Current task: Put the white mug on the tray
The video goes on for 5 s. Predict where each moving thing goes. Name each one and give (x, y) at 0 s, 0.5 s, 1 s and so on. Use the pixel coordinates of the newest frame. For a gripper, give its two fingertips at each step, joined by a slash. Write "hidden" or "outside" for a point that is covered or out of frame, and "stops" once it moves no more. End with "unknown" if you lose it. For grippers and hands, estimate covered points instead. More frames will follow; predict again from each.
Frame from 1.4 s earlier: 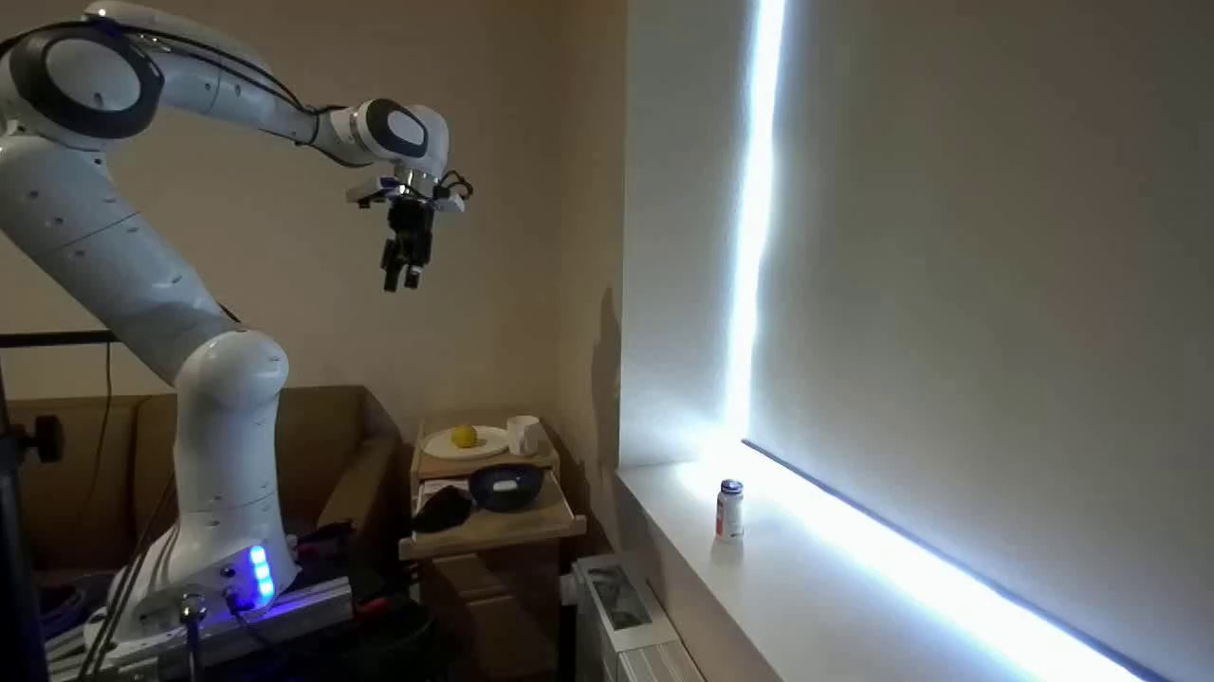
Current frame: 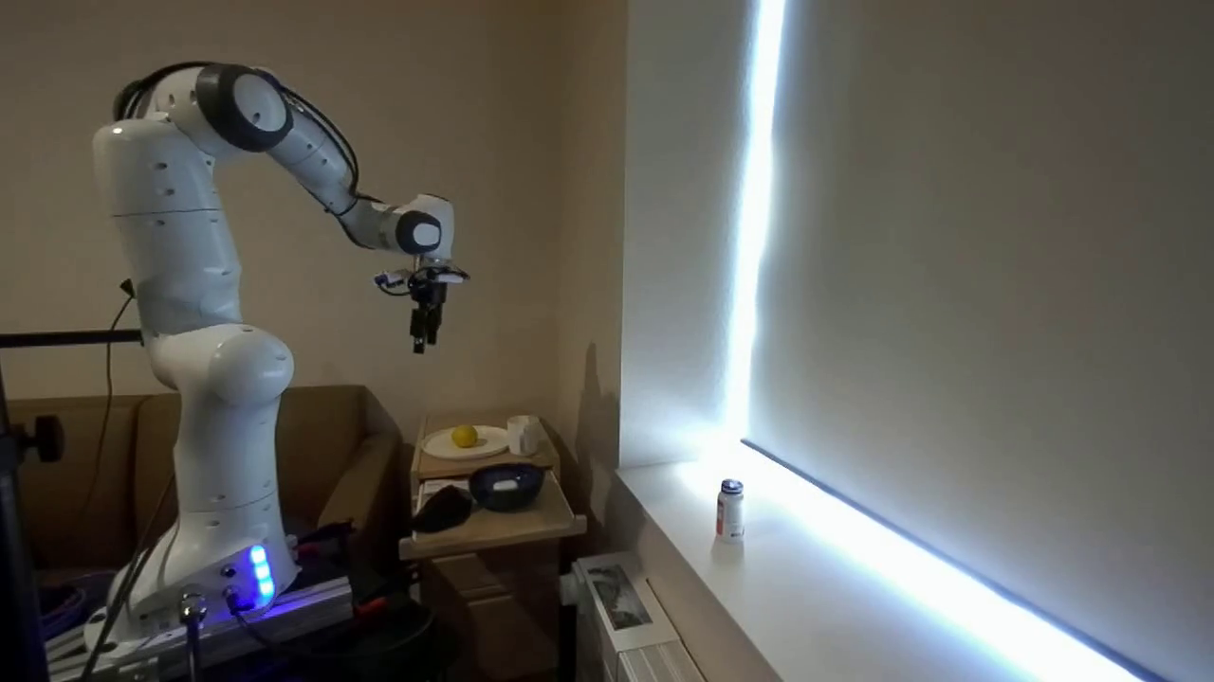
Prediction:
white mug: (524, 436) (524, 436) (524, 436) (524, 436) (524, 436) (524, 436) (524, 436) (524, 436) (529, 436) (535, 418) (531, 400)
gripper: (422, 354)/(432, 345) (461, 394)/(479, 382) (467, 400)/(486, 389) (492, 414)/(514, 401) (494, 419)/(515, 406) (505, 429)/(526, 414) (506, 430)/(525, 418) (511, 430)/(519, 425) (515, 430)/(516, 429) (524, 411)/(525, 410) (519, 390)/(520, 389)

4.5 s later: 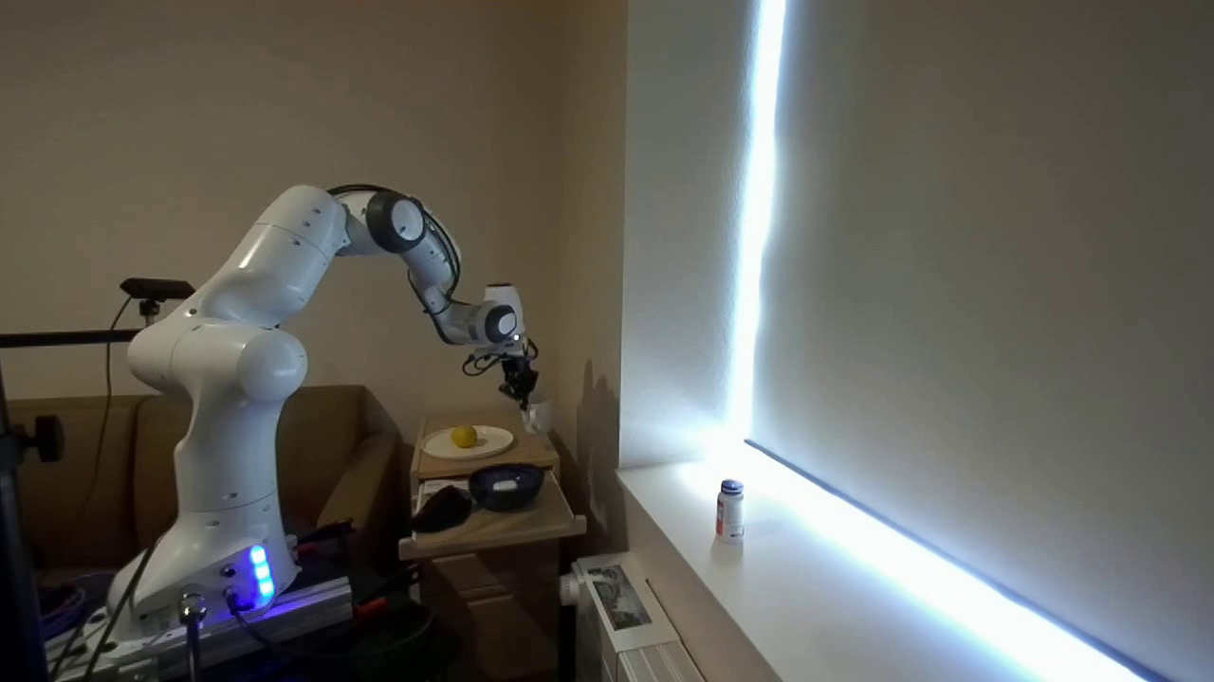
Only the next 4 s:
white mug: (535, 417) (529, 402) (503, 443) (510, 454) (529, 490) stops
gripper: (524, 409)/(526, 408) (517, 391)/(519, 390) (489, 429)/(490, 428) (495, 438)/(497, 438) (514, 474)/(516, 475) (524, 481)/(526, 481) (525, 480)/(527, 480) (513, 479)/(519, 479) (496, 474)/(522, 476)

